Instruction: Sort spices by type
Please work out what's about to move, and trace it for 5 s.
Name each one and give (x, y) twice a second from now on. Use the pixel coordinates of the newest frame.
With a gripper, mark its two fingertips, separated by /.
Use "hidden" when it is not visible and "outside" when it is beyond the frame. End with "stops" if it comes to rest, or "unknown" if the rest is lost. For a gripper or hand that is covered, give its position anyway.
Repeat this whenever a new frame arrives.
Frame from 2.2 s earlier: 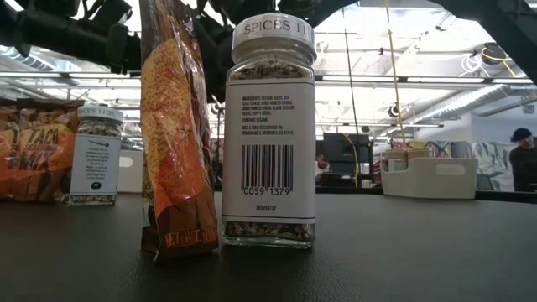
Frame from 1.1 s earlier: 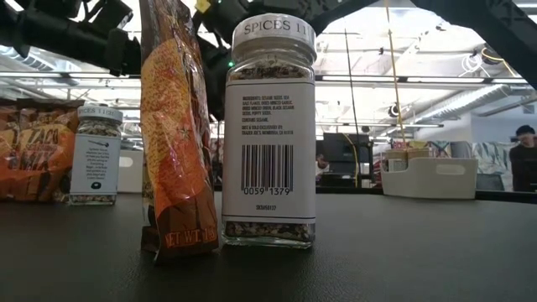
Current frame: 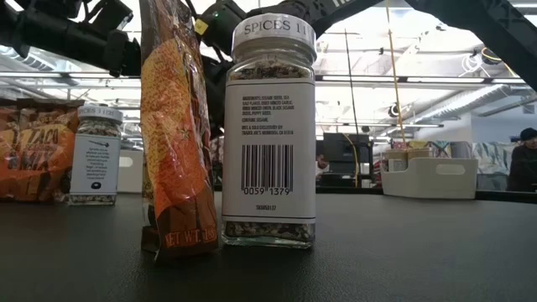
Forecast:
spice jar with tan powder: hidden hidden hidden (358, 58) (385, 89) (399, 112) (409, 119) (416, 125) (420, 137) (418, 150) (415, 163)
right gripper: (169, 122)/(180, 124) (172, 71)/(185, 74) (256, 42)/(275, 42) (341, 52)/(368, 40) (368, 84)/(401, 81) (381, 107)/(415, 101) (391, 115)/(424, 107) (398, 122)/(430, 112) (399, 138)/(432, 128) (397, 149)/(430, 138) (394, 159)/(427, 148)

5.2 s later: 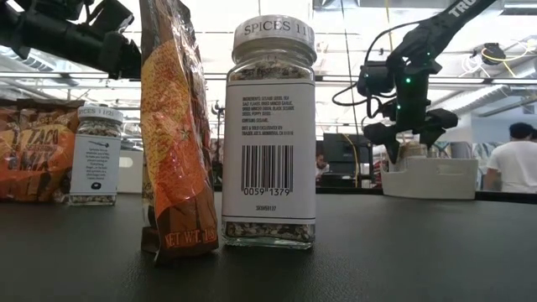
left gripper: (180, 84)/(170, 86) (180, 84)/(170, 86) (178, 82)/(169, 83) (178, 80)/(169, 81) (177, 83)/(168, 85) (176, 92)/(166, 93) (175, 99)/(165, 101) stops
right gripper: (394, 164)/(426, 152) (389, 150)/(414, 143) (340, 107)/(370, 103) (297, 68)/(332, 67) (266, 60)/(302, 62) (248, 83)/(281, 86) (248, 113)/(281, 116) (249, 132)/(278, 134) (252, 140)/(274, 141) (253, 141)/(270, 143) (249, 133)/(266, 134)

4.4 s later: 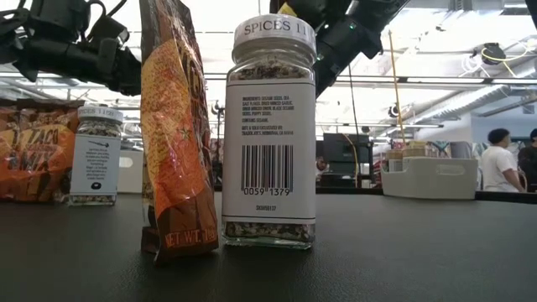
spice jar with dark lid: hidden hidden (235, 131) (235, 74) hidden hidden hidden hidden hidden hidden hidden
right gripper: (253, 141)/(270, 143) (253, 141)/(270, 143) (233, 99)/(250, 101) (230, 50)/(250, 52) (251, 93)/(272, 96) (265, 129)/(288, 131) (270, 143)/(294, 145) (267, 143)/(297, 145) (247, 118)/(278, 128) (216, 77)/(243, 102) (186, 62)/(209, 90)

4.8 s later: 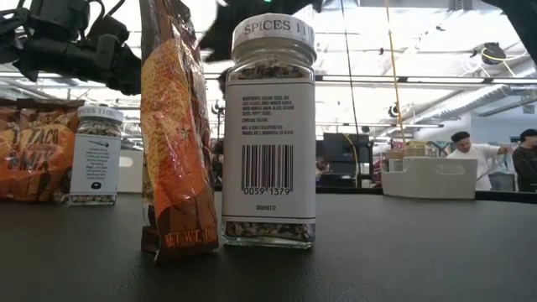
seed seasoning jar with white lid: (96, 155) (96, 155) (96, 155) (96, 155) (96, 155) (96, 155) (125, 133) (160, 106) (195, 79) hidden hidden
left gripper: (175, 99)/(165, 101) (180, 104)/(171, 106) (184, 107)/(175, 109) stops
right gripper: (198, 52)/(222, 86) (169, 77)/(188, 98) (141, 92)/(163, 105) (115, 91)/(150, 106) (83, 105)/(114, 122) (80, 111)/(102, 121) (110, 94)/(130, 103) (148, 72)/(167, 81) (185, 50)/(204, 58) (231, 79)/(251, 84) (260, 107)/(281, 110)

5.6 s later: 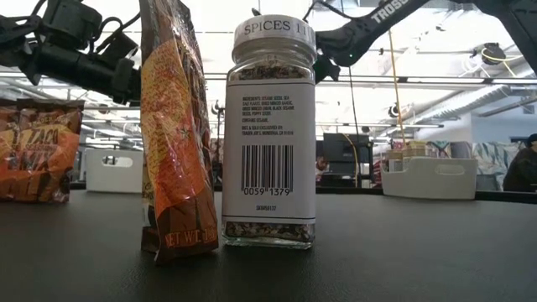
left gripper: (188, 107)/(179, 108) (188, 107)/(179, 108) (188, 107)/(179, 108) (188, 107)/(179, 108) (188, 107)/(179, 108) (187, 107)/(178, 108) (185, 107)/(175, 108) (174, 102)/(164, 104) (164, 101)/(153, 102) (154, 101)/(141, 102) (156, 96)/(143, 98)
right gripper: (250, 105)/(271, 107) (249, 121)/(270, 124) (248, 138)/(269, 140) (246, 148)/(270, 149) (243, 148)/(274, 149) (243, 129)/(273, 131) (239, 71)/(273, 74) (242, 62)/(276, 64) (254, 52)/(289, 52) (273, 42)/(310, 38) (377, 60)/(397, 44)

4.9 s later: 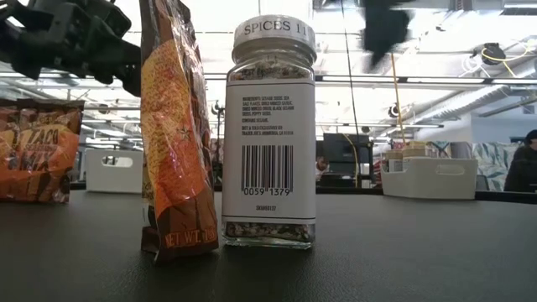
seed seasoning jar with barcode label: (270, 133) (270, 133) (270, 133) (270, 133) (270, 133) (270, 133) (270, 133) (270, 133) (266, 78) hidden hidden
left gripper: (156, 96)/(143, 97) (157, 98)/(144, 100) (162, 100)/(149, 102) (163, 98)/(150, 100) (161, 93)/(147, 96) (159, 91)/(146, 93) (159, 91)/(146, 93) (159, 91)/(146, 93) (160, 91)/(147, 93) (165, 92)/(152, 94) (171, 95)/(159, 97)
right gripper: (369, 70)/(388, 47) (409, 20)/(432, 33) (431, 4)/(453, 25) (398, 5)/(420, 33) (332, 11)/(357, 50) (264, 17)/(297, 58) (214, 26)/(253, 56) (237, 44)/(259, 64) (248, 21)/(265, 27) (248, 27)/(265, 28) (245, 73)/(263, 74)

